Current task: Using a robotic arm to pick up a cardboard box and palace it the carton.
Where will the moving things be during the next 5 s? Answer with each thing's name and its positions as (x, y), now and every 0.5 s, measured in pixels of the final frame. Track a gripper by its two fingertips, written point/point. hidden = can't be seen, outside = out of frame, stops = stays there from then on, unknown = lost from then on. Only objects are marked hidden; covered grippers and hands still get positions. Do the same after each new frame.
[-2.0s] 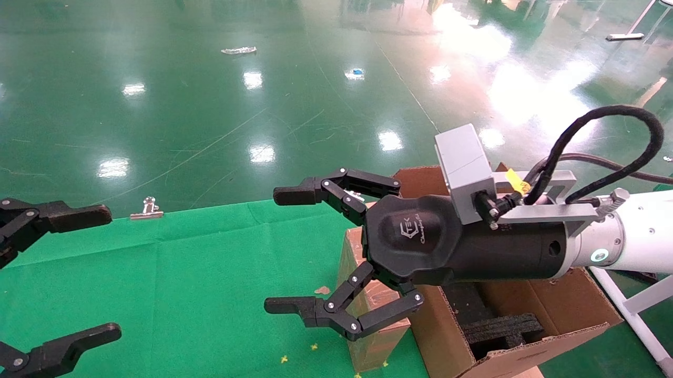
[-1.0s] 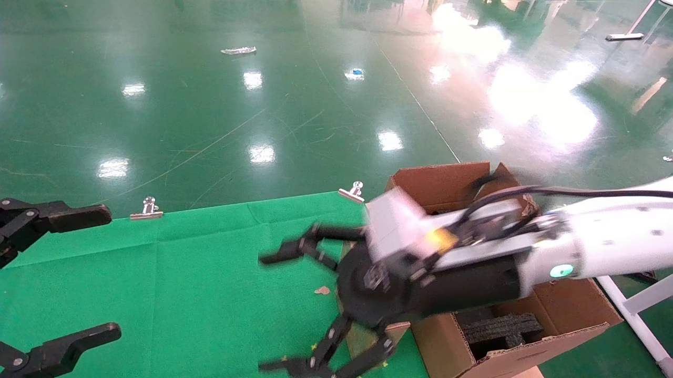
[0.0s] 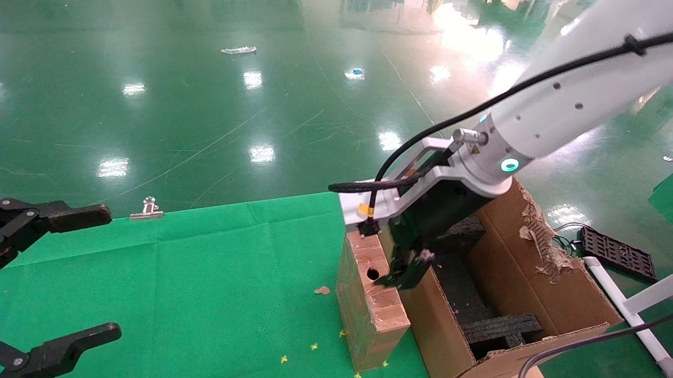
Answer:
small brown cardboard box: (371, 299) (371, 299) (371, 299) (371, 299) (374, 299) (391, 271) (426, 202) (461, 134) (496, 129) (528, 220) (526, 252)
robot's left gripper: outside/(24, 266) outside/(24, 266) outside/(24, 266) outside/(24, 266) outside/(24, 266) outside/(28, 268) (46, 357)/(42, 278) (57, 328)/(55, 297) (59, 315)/(58, 308) (59, 317)/(58, 306) (56, 335)/(53, 292)
robot's right gripper: (371, 296)/(357, 246) (390, 304)/(376, 254) (377, 307)/(390, 265) (364, 308)/(388, 277) (364, 310)/(387, 278) (372, 311)/(391, 283) (373, 291)/(384, 276) (401, 156)/(407, 151) (508, 158)/(515, 155) (532, 225)/(540, 223) (529, 249)/(537, 247)

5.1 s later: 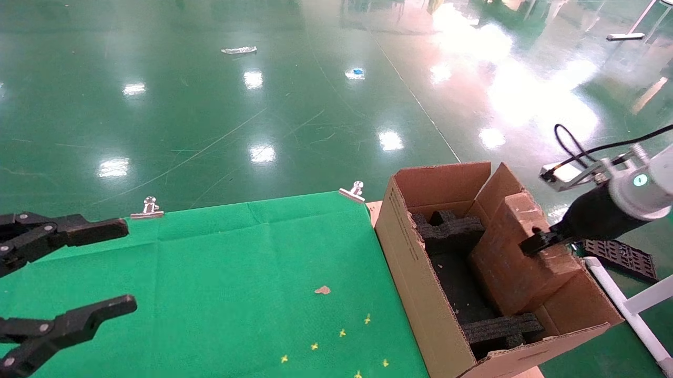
small brown cardboard box: (524, 255) (510, 268) (506, 271) (492, 277) (481, 281) stops
robot's left gripper: (54, 340)/(51, 288) (38, 371)/(34, 271) outside/(25, 266) stops
robot's right gripper: (526, 253)/(534, 251) (511, 272)/(518, 270) (507, 278)/(513, 276) (508, 277)/(518, 274) (502, 270)/(524, 262) (496, 200)/(526, 189) (491, 120)/(523, 105) (432, 130)/(458, 111) (361, 166)/(380, 139) (312, 207)/(326, 166) (285, 269)/(292, 201)

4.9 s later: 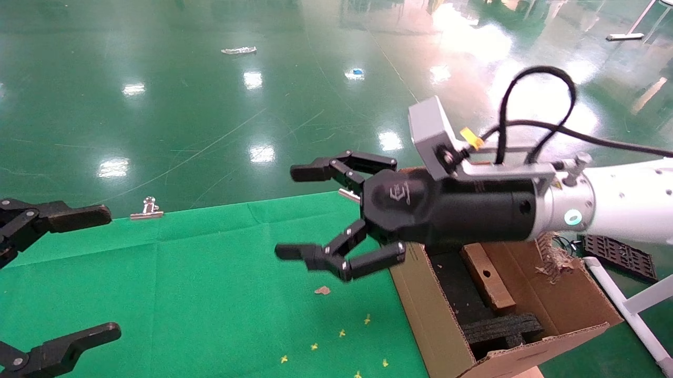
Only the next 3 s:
robot's right gripper: (288, 255)/(297, 193) (280, 315)/(282, 226) (281, 310)/(283, 223) stops

